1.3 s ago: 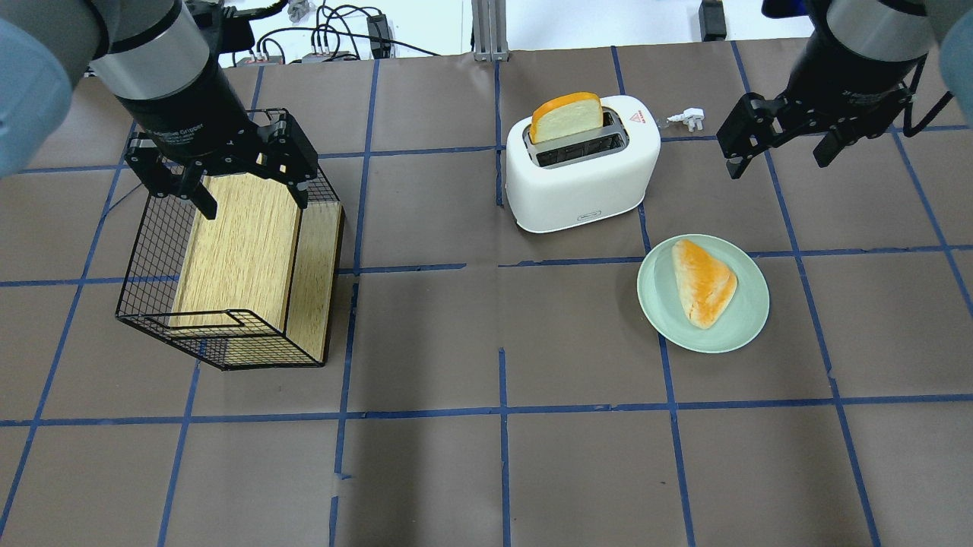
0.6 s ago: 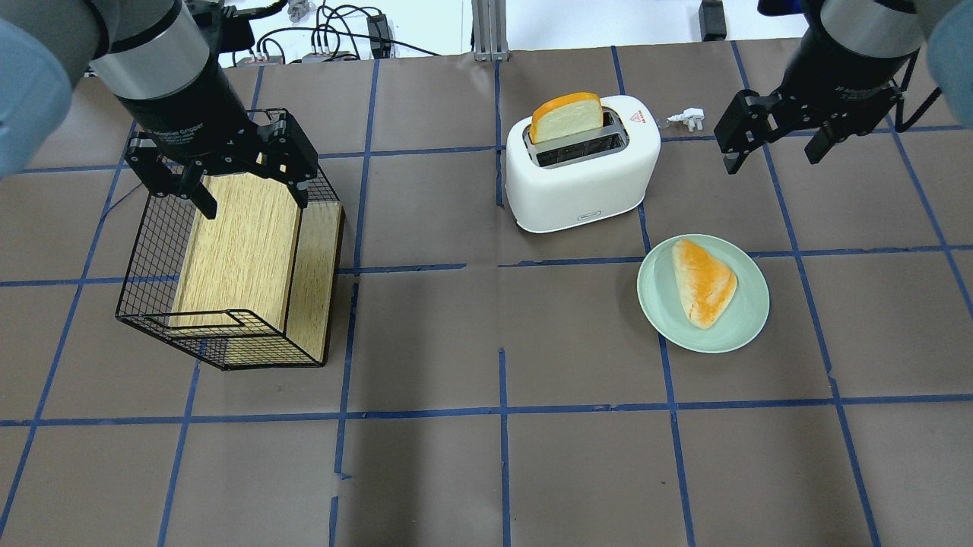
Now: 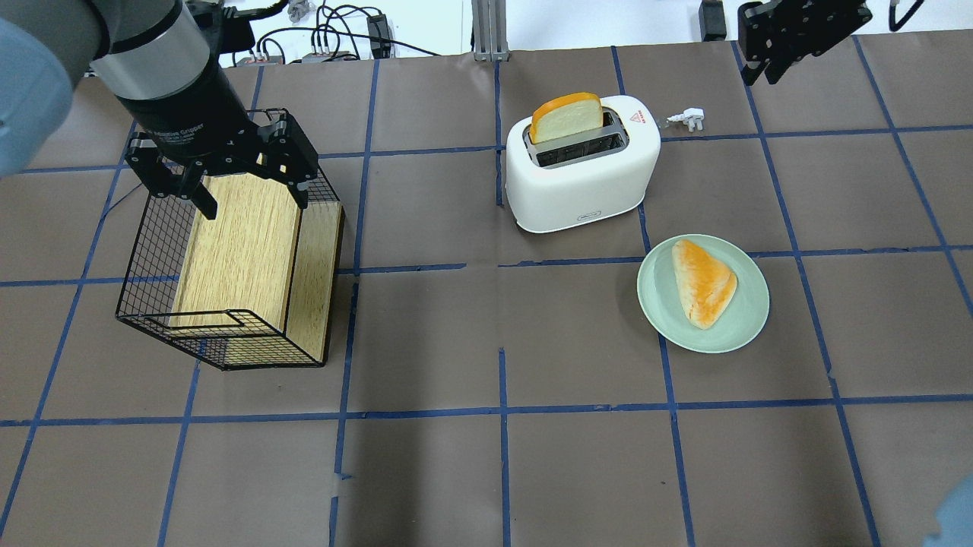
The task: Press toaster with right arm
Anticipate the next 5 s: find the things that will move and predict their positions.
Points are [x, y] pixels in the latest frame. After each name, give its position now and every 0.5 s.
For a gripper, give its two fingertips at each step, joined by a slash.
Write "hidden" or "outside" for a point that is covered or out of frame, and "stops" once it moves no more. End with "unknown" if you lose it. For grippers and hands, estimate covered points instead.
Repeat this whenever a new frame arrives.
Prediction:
right gripper: [748, 82]/[771, 81] [715, 88]/[727, 89] [689, 96]/[695, 97] [680, 105]/[686, 106] [672, 112]/[678, 114] [668, 117]/[674, 118] [662, 124]/[668, 125] [660, 131]/[666, 133] [660, 137]/[666, 139] [660, 139]/[666, 141] [671, 114]/[694, 112]

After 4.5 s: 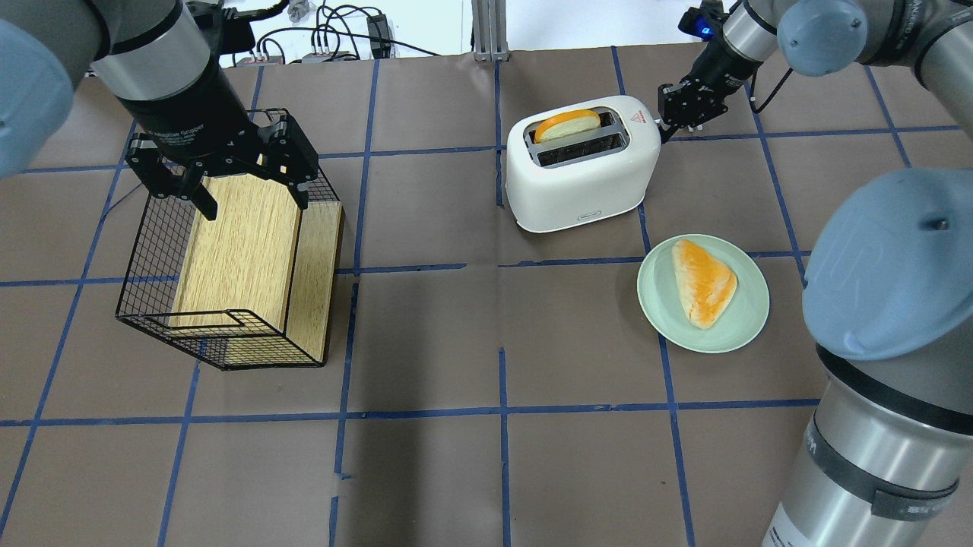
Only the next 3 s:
right gripper: [660, 140]/[666, 141] [671, 114]/[694, 112] [681, 89]/[721, 83] [690, 75]/[746, 65] [692, 108]/[762, 96] [693, 142]/[777, 127] [693, 163]/[786, 146]

